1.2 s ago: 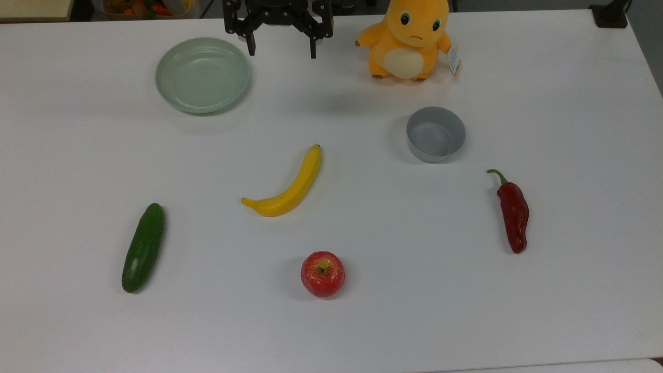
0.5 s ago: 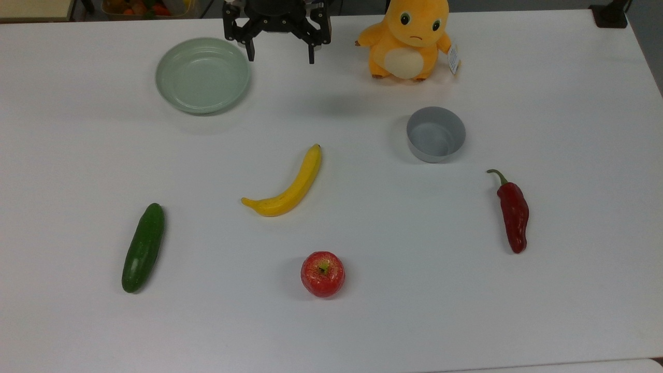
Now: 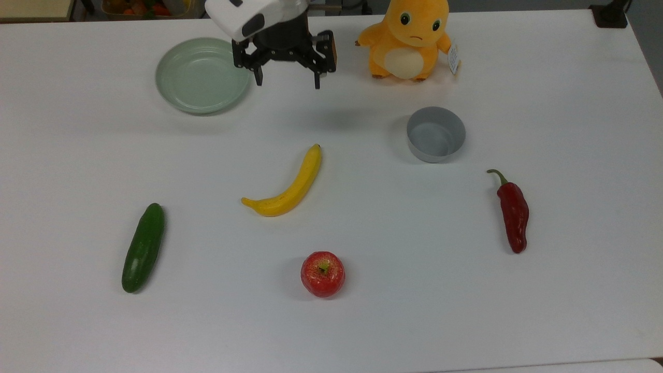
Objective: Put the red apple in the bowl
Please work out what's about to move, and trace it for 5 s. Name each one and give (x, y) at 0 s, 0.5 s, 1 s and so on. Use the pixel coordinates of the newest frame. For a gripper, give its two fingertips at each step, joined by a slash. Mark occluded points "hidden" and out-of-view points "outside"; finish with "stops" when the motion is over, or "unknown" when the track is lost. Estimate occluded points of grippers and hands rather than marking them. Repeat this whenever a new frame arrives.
red apple: (323, 275) (323, 275) (323, 275) (323, 275) (321, 275) (318, 271) (337, 253) (408, 157) (431, 115) (438, 115) (436, 121)
gripper: (262, 82)/(315, 85) (287, 154)/(336, 167) (277, 209)/(328, 224) (288, 246)/(337, 259) (297, 259)/(346, 271) (296, 269)/(331, 277) (317, 247)/(357, 254) (388, 156)/(427, 157) (416, 114)/(450, 110) (427, 114)/(458, 110) (421, 113)/(463, 107)

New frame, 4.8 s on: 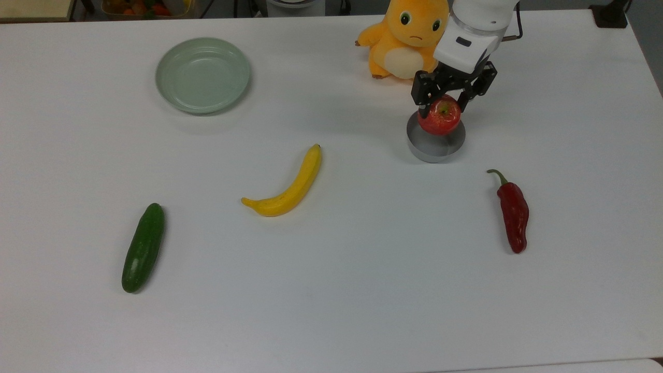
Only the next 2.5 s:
red apple: (439, 115) (433, 127) stops
gripper: (426, 114)/(459, 109) (417, 114)/(460, 108) (360, 80)/(409, 85) (276, 67)/(329, 75) stops

